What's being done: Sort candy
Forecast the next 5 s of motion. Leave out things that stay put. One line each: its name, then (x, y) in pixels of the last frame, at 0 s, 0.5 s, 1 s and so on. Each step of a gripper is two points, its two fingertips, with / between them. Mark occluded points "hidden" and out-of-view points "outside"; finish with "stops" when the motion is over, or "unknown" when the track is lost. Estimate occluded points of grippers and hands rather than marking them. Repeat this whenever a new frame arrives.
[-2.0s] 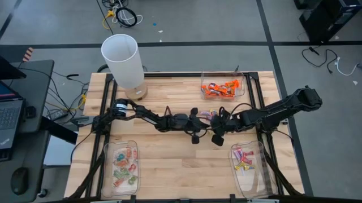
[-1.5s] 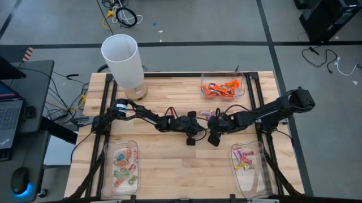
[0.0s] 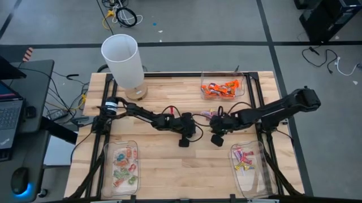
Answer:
robot's left gripper: (195, 132)/(195, 132) (192, 132)/(192, 132) (194, 126)/(194, 126) (193, 126)/(193, 127) (192, 127)/(192, 127) (192, 127)/(192, 127) (194, 123)/(194, 124) (182, 120)/(182, 120) (170, 118)/(170, 118) (160, 117)/(160, 118) (159, 118)/(159, 118)
robot's right gripper: (212, 132)/(212, 132) (219, 137)/(219, 137) (248, 154)/(248, 154) (258, 172)/(259, 171) (257, 176)/(259, 174) (248, 169)/(250, 167) (231, 151)/(231, 149) (219, 127)/(220, 125) (211, 117)/(212, 115) (205, 115)/(206, 113) (207, 118)/(208, 116)

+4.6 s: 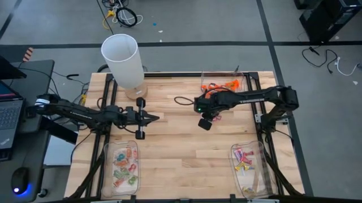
robot's right gripper: (206, 117)/(206, 115) (207, 118)/(208, 117) (208, 118)/(210, 114) (209, 120)/(211, 115) (210, 121)/(212, 116) (211, 124)/(212, 120) (209, 127)/(210, 126) (209, 127)/(209, 126) (209, 131)/(209, 130) (224, 134)/(224, 134) (242, 146)/(242, 146)

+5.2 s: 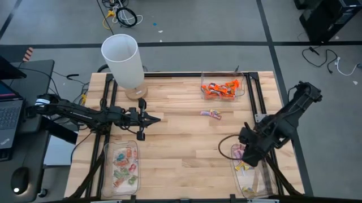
robot's right gripper: (246, 151)/(246, 150) (251, 157)/(251, 156) (243, 172)/(244, 172) (246, 173)/(247, 172) (245, 174)/(247, 172) (247, 181)/(248, 180) (234, 170)/(234, 169) (214, 144)/(214, 142) (206, 112)/(206, 110) (206, 110)/(207, 107) (200, 112)/(201, 109)

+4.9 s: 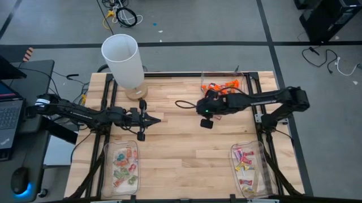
robot's left gripper: (161, 121)/(161, 121) (161, 121)/(161, 122) (161, 122)/(161, 122) (161, 121)/(161, 121) (161, 121)/(161, 121) (161, 121)/(161, 121) (161, 121)/(161, 121) (161, 121)/(161, 121) (161, 121)/(161, 122) (161, 127)/(161, 127) (159, 134)/(159, 135)
robot's right gripper: (201, 111)/(202, 108) (204, 115)/(205, 111) (204, 119)/(205, 113) (207, 117)/(208, 110) (205, 115)/(207, 109) (205, 117)/(207, 111) (206, 117)/(207, 112) (205, 117)/(206, 116) (204, 122)/(204, 121) (203, 129)/(204, 128) (203, 129)/(203, 128)

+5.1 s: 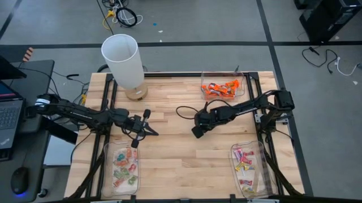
robot's left gripper: (159, 135)/(158, 135) (158, 136)/(158, 136) (157, 138)/(157, 138) (157, 138)/(157, 138) (157, 138)/(157, 138) (157, 138)/(157, 138) (156, 139)/(156, 139) (155, 139)/(155, 139) (159, 134)/(158, 135) (160, 126)/(160, 126) (161, 120)/(161, 120)
robot's right gripper: (201, 129)/(202, 129) (195, 128)/(196, 128) (195, 127)/(195, 127) (195, 126)/(195, 126) (192, 126)/(192, 126) (193, 120)/(193, 120) (204, 114)/(205, 114) (221, 119)/(221, 119) (230, 129)/(230, 129) (248, 137)/(248, 137) (249, 154)/(249, 154)

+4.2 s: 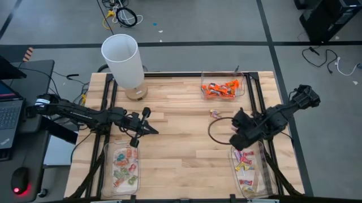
purple wrapped candy: (236, 130) hidden hidden hidden hidden hidden hidden hidden (248, 165) stops
robot's left gripper: (158, 133)/(158, 133) (161, 123)/(161, 123) (161, 120)/(161, 120) stops
robot's right gripper: (238, 133)/(238, 132) (253, 141)/(253, 141) (255, 162)/(255, 162) (257, 166)/(258, 166) (258, 167)/(260, 165) (257, 168)/(260, 164) (256, 168)/(261, 164) (246, 161)/(251, 156) (229, 128)/(235, 123) (214, 108)/(220, 106) (207, 109)/(212, 106)

